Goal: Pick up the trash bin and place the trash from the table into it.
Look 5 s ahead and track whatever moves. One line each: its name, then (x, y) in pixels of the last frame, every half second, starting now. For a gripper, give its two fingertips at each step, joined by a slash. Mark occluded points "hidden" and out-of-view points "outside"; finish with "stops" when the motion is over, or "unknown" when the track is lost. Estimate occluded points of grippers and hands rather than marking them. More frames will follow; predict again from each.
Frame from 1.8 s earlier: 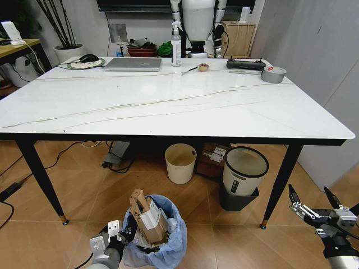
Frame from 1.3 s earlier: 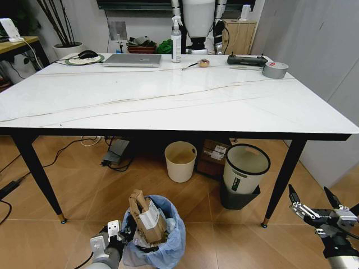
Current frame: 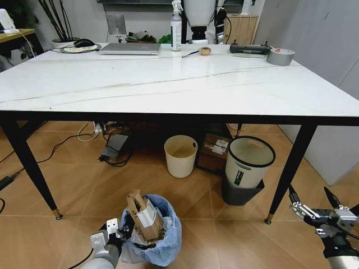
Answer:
robot's left gripper: (127, 222)/(127, 222) (126, 223)/(126, 223) (126, 222)/(126, 222) (128, 224)/(128, 224) (127, 224)/(127, 224) (126, 225)/(127, 225) (124, 225)/(129, 224) (117, 226)/(134, 221) (113, 227)/(134, 222) (101, 209)/(126, 210) (96, 188)/(123, 189)

